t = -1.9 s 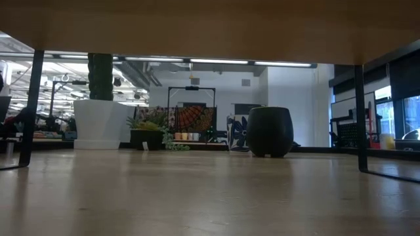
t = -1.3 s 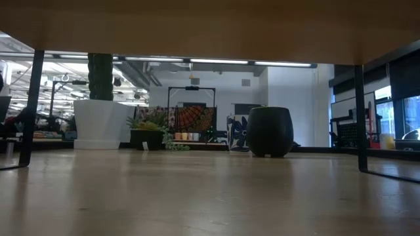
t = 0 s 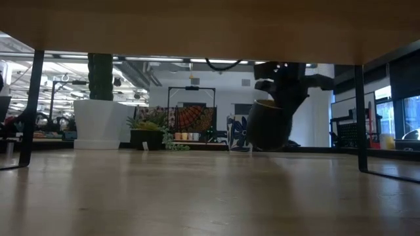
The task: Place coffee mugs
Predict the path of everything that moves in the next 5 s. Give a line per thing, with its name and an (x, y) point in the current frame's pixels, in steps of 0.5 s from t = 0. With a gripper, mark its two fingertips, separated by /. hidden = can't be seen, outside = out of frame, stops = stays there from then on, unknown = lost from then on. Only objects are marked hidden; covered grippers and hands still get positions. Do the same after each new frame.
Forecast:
black rounded mug: (269, 125) (276, 45) hidden hidden hidden hidden hidden hidden hidden hidden hidden

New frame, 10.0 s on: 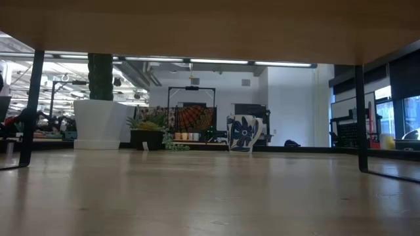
right gripper: outside outside outside outside outside outside outside (270, 81)/(275, 81) (264, 86)/(274, 86) (275, 74)/(285, 72) outside

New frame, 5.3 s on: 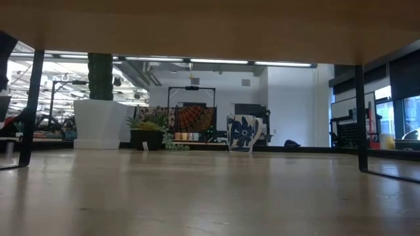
right gripper: outside outside (270, 81)/(279, 83) (269, 80)/(278, 82) (269, 80)/(276, 81) (267, 82)/(273, 82) (260, 92)/(268, 92) (259, 101)/(270, 99) (262, 106)/(275, 104) (255, 107)/(269, 109) (249, 113)/(261, 115)

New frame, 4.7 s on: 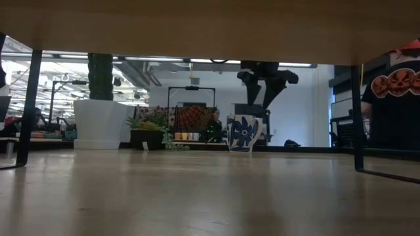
white mug with blue flower: (243, 133) (243, 133) (246, 132) (247, 132) (252, 132) (269, 132) (269, 132) (269, 132) (268, 115) (268, 99) hidden
right gripper: (250, 107)/(264, 109) (249, 117)/(259, 119) (253, 121)/(261, 125) (255, 122)/(260, 125) (260, 121)/(263, 122) (274, 115)/(277, 116) (271, 116)/(274, 116) (268, 116)/(271, 117) (271, 100)/(275, 101) (276, 84)/(280, 85) outside

